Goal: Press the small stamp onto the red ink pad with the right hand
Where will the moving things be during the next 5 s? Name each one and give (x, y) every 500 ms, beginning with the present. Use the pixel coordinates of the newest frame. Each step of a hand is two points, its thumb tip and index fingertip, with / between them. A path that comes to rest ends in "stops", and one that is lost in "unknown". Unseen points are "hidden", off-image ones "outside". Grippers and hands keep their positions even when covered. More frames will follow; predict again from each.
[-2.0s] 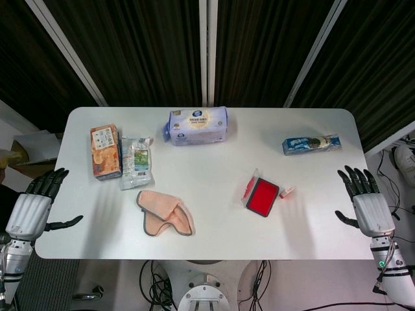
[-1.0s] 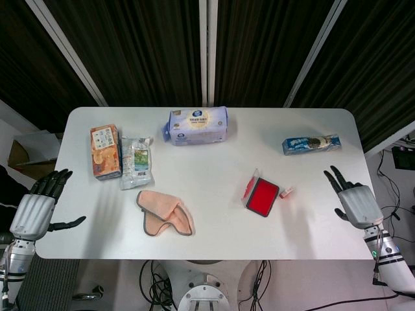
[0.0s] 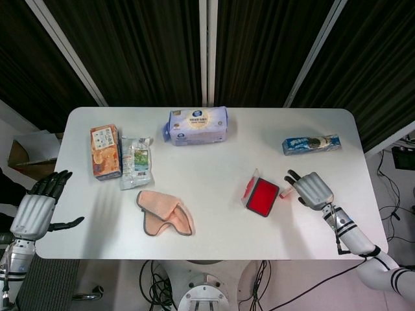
small white and red stamp: (287, 192) (287, 192) (287, 192) (286, 191) (286, 190) (285, 189) (275, 195) (268, 195) (267, 195) (268, 195) (283, 198)
left robot hand: (84, 218)/(71, 172) (84, 218)/(71, 172) (83, 218)/(70, 172) (81, 217)/(69, 172) (81, 218)/(69, 172) (81, 218)/(69, 172) (80, 218)/(67, 172) (78, 217)/(65, 172) (76, 217)/(63, 172) (76, 217)/(62, 172) (80, 218)/(68, 172)
right robot hand: (299, 198)/(285, 178) (291, 196)/(281, 181) (288, 194)/(281, 184) (286, 194)/(281, 186) (286, 193)/(281, 187) (282, 193)/(279, 185) (272, 197)/(270, 190) (265, 198)/(262, 190) (264, 198)/(261, 190) (265, 198)/(263, 191) (279, 200)/(277, 193)

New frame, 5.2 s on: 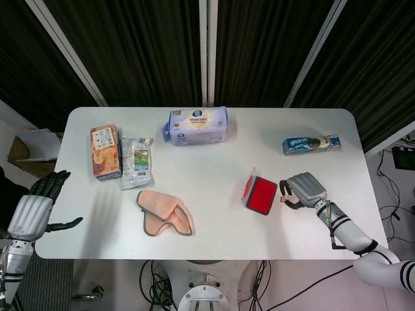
small white and red stamp: (289, 199) (297, 202) (296, 202) (296, 203) (296, 202) (297, 204) (298, 205) (299, 206) stops
right robot hand: (285, 201)/(283, 194) (294, 205)/(292, 198) (293, 205)/(291, 198) (293, 205)/(291, 199) (295, 204)/(291, 198) (295, 202)/(289, 195) (296, 203)/(288, 193) (298, 205)/(289, 194) (300, 208)/(291, 196) (308, 207)/(300, 190) (343, 203)/(342, 165)

